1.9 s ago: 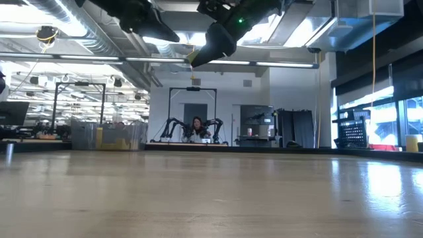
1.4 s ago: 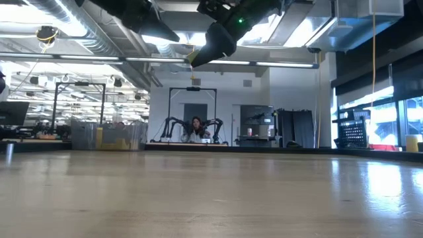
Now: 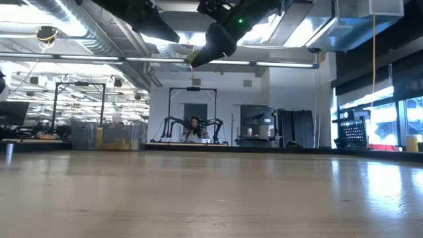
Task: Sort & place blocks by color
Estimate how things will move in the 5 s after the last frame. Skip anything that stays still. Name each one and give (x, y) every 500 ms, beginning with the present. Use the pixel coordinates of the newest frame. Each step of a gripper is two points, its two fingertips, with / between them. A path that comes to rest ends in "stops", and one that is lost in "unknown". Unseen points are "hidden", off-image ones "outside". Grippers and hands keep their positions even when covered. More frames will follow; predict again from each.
robot's left gripper: (180, 40)/(180, 39) (179, 40)/(180, 40) (179, 40)/(180, 40) (179, 41)/(177, 40) (179, 35)/(176, 34) (183, 31)/(181, 30) (183, 32)/(182, 32) (179, 45)/(178, 46) (181, 52)/(180, 54) stops

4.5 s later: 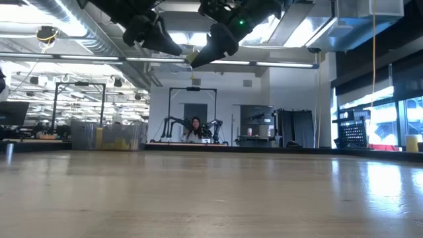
yellow-green block: (194, 59) (197, 64) (196, 87) (197, 121) (212, 147) (209, 151) stops
robot's left gripper: (181, 53)/(180, 54) (181, 53)/(180, 54) (181, 52)/(180, 54) (181, 53)/(181, 53) (180, 52)/(179, 52) (178, 55)/(177, 55) (177, 55)/(177, 55) (176, 51)/(177, 50) (176, 51)/(177, 48) (151, 77)/(145, 73) (153, 93)/(147, 90)
robot's right gripper: (192, 67)/(192, 65) (194, 70)/(195, 70) (190, 106)/(190, 106) (194, 128)/(195, 127) (213, 159)/(214, 158) (211, 161)/(213, 160) (207, 161)/(209, 160) (207, 160)/(208, 159) stops

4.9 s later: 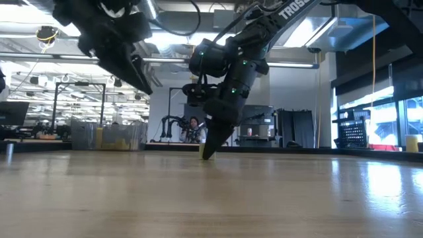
yellow-green block: (207, 151) (207, 151) (207, 151) (206, 151) (204, 151) (204, 151) (198, 150) hidden hidden hidden hidden
robot's left gripper: (150, 92)/(143, 88) (153, 94)/(148, 91) (153, 94)/(148, 91) (152, 94)/(148, 91) (152, 94)/(147, 91) (152, 94)/(147, 91) (152, 95)/(148, 91) (144, 99)/(153, 84) (145, 101)/(158, 87) (146, 80)/(154, 65) (150, 48)/(155, 29)
robot's right gripper: (204, 159)/(206, 158) (202, 159)/(204, 158) (195, 155)/(198, 155) (195, 155)/(197, 154) (195, 154)/(197, 152) (203, 157)/(204, 155) (198, 159)/(199, 158) (172, 132)/(173, 130) (164, 106)/(165, 103) (170, 78)/(171, 76) (165, 51)/(167, 49)

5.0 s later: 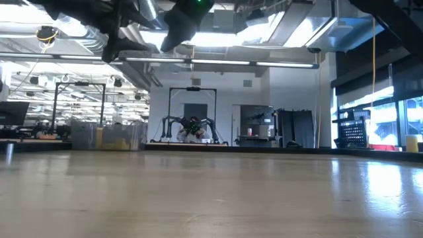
yellow-green block: hidden (165, 42) (166, 41) (164, 42) (163, 42) (163, 43) (156, 41) (124, 32) hidden hidden hidden
robot's left gripper: (150, 48)/(155, 29) (155, 51)/(160, 33) (158, 49)/(163, 30) (160, 43)/(164, 23) (164, 49)/(169, 33) (166, 45)/(168, 36) (161, 45)/(164, 36) (109, 34)/(106, 22) outside outside outside
robot's right gripper: (165, 51)/(167, 49) (159, 45)/(162, 42) (160, 44)/(163, 41) (158, 45)/(161, 42) (158, 46)/(161, 43) (158, 46)/(161, 43) (160, 49)/(165, 43) (173, 25)/(180, 23) (177, 19)/(185, 21) (180, 23)/(189, 25) (184, 28)/(192, 29)

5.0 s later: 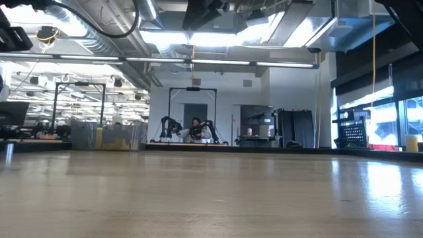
robot's left gripper: outside outside outside outside outside (37, 15)/(34, 6) outside outside outside outside outside
robot's right gripper: (184, 28)/(192, 29) (190, 36)/(195, 39) (197, 32)/(196, 40) (197, 32)/(196, 40) (203, 28)/(201, 36) (234, 14)/(231, 24) (233, 21)/(233, 21) outside outside outside outside

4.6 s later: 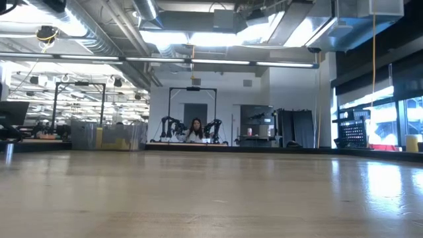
robot's left gripper: outside outside (81, 3)/(81, 3) (100, 36)/(100, 36) (108, 52)/(108, 52) (109, 55)/(109, 55) stops
robot's right gripper: outside outside outside (327, 13)/(327, 13) (333, 36)/(333, 36) (334, 68)/(334, 68) stops

